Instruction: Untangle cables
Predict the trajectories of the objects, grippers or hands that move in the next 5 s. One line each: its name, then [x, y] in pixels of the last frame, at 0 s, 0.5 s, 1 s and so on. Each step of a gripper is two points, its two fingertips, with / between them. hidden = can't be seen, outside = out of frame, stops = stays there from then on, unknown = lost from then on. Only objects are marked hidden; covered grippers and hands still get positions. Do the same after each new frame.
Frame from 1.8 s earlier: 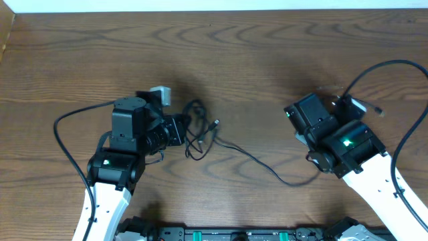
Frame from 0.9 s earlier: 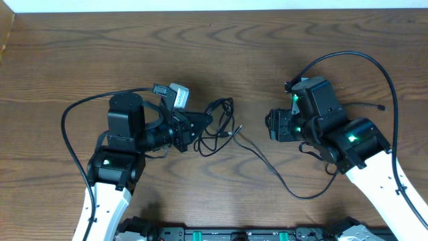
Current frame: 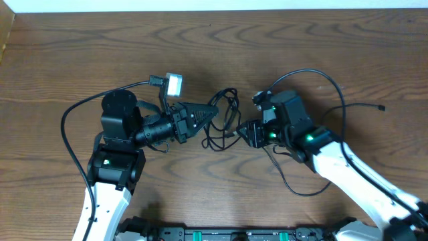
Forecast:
short black cable: [223, 119] [230, 118] [229, 118] [228, 119] [228, 123] [228, 125] [227, 127] [266, 138] [259, 138] [256, 136] [255, 136]
long black USB cable: [286, 145] [291, 136] [297, 138] [297, 138] [298, 139] [298, 139] [298, 141] [315, 149] [310, 147] stops
robot's left gripper: [216, 109]/[217, 109] [221, 118]/[222, 118] [221, 116]/[222, 117] [222, 113]/[223, 113] [223, 115]/[224, 115] [224, 117]/[224, 117] [222, 114]/[224, 115] [213, 102]/[221, 103] [213, 122]/[223, 121] [232, 136]/[245, 142] [212, 121]/[226, 123]
robot's right gripper: [238, 129]/[250, 126] [284, 122]/[291, 124] [272, 120]/[284, 120] [255, 118]/[264, 110] [241, 113]/[252, 103] [240, 111]/[247, 106] [244, 113]/[244, 113] [273, 129]/[273, 129] [268, 123]/[268, 123] [265, 117]/[265, 117] [256, 130]/[256, 130]

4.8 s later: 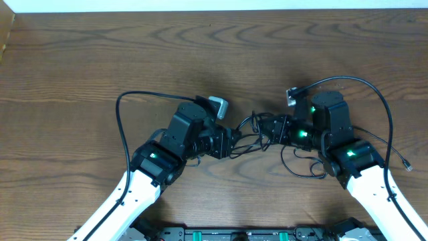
short black cable: [255, 135] [255, 137] [256, 138] [257, 139] [257, 139] [258, 140] [258, 140] [259, 140] [257, 139] [240, 133] [231, 134]
long black USB cable: [308, 147] [308, 150] [308, 152] [309, 153] [309, 153] [310, 153] [310, 153] [310, 153] [308, 153] [299, 149] [297, 147]
robot's left gripper: [222, 128]/[239, 134] [196, 116]/[211, 115] [221, 133]/[234, 136] [220, 128]/[234, 131] [229, 138]/[243, 143] [230, 130]/[244, 135] [238, 140]/[251, 148] [239, 142]/[251, 149] [240, 143]/[241, 143] [201, 115]/[202, 116] [191, 115]/[192, 115]
robot's right gripper: [258, 125]/[258, 125] [255, 134]/[255, 134] [262, 127]/[262, 127] [268, 128]/[268, 128] [268, 128]/[268, 128] [268, 128]/[268, 128] [268, 128]/[268, 128] [267, 128]/[267, 128] [266, 129]/[266, 129] [286, 141]/[286, 141] [289, 137]/[289, 137]

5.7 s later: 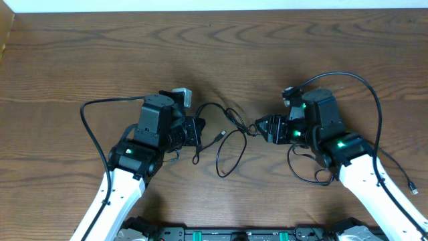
short black cable: [223, 139] [223, 139] [221, 139] [221, 139] [219, 136] [215, 128] [220, 127] [223, 123] [221, 116] [225, 120] [229, 126]
long black USB cable: [298, 145] [298, 145] [298, 145] [298, 145] [296, 143] [291, 135] [293, 135] [294, 133] [293, 129] [292, 132] [291, 134]
robot's left gripper: [202, 122]/[204, 122] [202, 122]/[204, 122] [202, 123]/[204, 123] [202, 123]/[204, 123] [202, 124]/[203, 124] [202, 125]/[203, 125] [202, 125]/[203, 125] [206, 128]/[207, 128] [223, 150]/[224, 150] [195, 135]/[197, 135] [212, 134]/[213, 134]
robot's right gripper: [255, 125]/[269, 125] [227, 140]/[239, 148] [224, 133]/[224, 133] [223, 130]/[233, 139] [219, 131]/[219, 131] [216, 139]/[216, 139] [230, 138]/[230, 138] [231, 121]/[231, 121] [222, 102]/[222, 102] [232, 122]/[232, 122] [237, 118]/[237, 118]

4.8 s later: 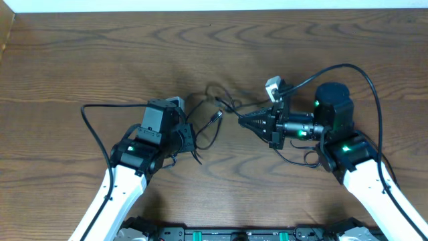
short black cable: [227, 123] [231, 130] [235, 137] [240, 143] [244, 148] [244, 148] [254, 138] [262, 134] [263, 131] [260, 128] [255, 126]
long black USB cable: [291, 134] [291, 135] [290, 136] [291, 135] [293, 135] [293, 136] [299, 119] [301, 108] [302, 107] [301, 110] [297, 115]
robot's left gripper: [193, 134]/[194, 133] [213, 140]/[214, 140] [205, 114]/[207, 113] [215, 100]/[217, 100] [227, 103]/[228, 102] [227, 105]/[228, 104] [209, 126]/[218, 123] [196, 130]/[219, 123] [225, 129]/[243, 136] [223, 128]/[242, 128] [232, 123]/[256, 123]
robot's right gripper: [240, 121]/[240, 121] [248, 113]/[248, 113] [263, 161]/[263, 161] [258, 159]/[274, 148] [243, 139]/[267, 146] [243, 122]/[245, 124] [270, 99]/[270, 99] [278, 102]/[278, 102] [280, 97]/[280, 97] [287, 76]/[287, 76] [267, 91]/[267, 91]

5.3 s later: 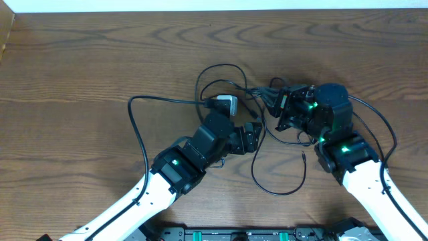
short black cable: [252, 125] [255, 123] [256, 121] [256, 121] [257, 121] [256, 120] [254, 120] [255, 120] [257, 120] [260, 119] [263, 117]
long black USB cable: [294, 118] [295, 116] [294, 115] [294, 115] [294, 115] [294, 115] [294, 116] [294, 116] [294, 116] [295, 112] [297, 107]
robot's left gripper: [233, 124]/[260, 125] [229, 113]/[256, 110] [244, 107]/[269, 105] [246, 104]/[272, 106] [250, 98]/[270, 99] [257, 95]/[259, 95] [251, 103]/[255, 103] [252, 105]/[278, 109] [249, 99]/[278, 101] [256, 96]/[259, 96] [243, 112]/[244, 113]
robot's right gripper: [261, 90]/[261, 90] [270, 86]/[270, 86] [275, 84]/[275, 84] [274, 84]/[274, 84] [271, 86]/[271, 86] [268, 89]/[268, 89] [273, 88]/[273, 88] [273, 88]/[273, 88] [270, 89]/[270, 89] [266, 92]/[266, 92] [294, 79]/[294, 79]

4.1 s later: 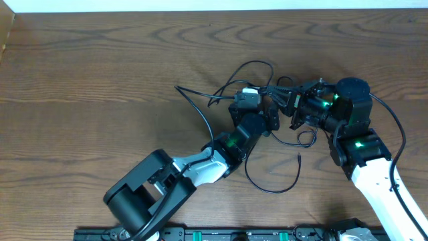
short black cable: [257, 120] [261, 119] [264, 117] [261, 118] [249, 129] [249, 131] [248, 135] [247, 135] [245, 135] [243, 136] [240, 133]
long black USB cable: [294, 116] [296, 111] [297, 106] [296, 104] [293, 110] [293, 112] [294, 117] [294, 118] [295, 118] [295, 118] [300, 119]
robot's left gripper: [249, 99]/[277, 101] [255, 99]/[256, 99] [238, 113]/[239, 113] [212, 110]/[246, 116] [227, 118]/[252, 102] [243, 131]/[259, 106] [244, 123]/[252, 105] [249, 116]/[255, 102] [248, 115]/[256, 102] [250, 113]/[256, 104] [253, 109]/[254, 108]
robot's right gripper: [269, 90]/[269, 90] [269, 91]/[269, 91] [296, 79]/[296, 79] [288, 92]/[288, 92] [286, 107]/[286, 107] [285, 109]/[285, 109] [284, 121]/[284, 121] [283, 122]/[283, 122] [286, 119]/[286, 119] stops

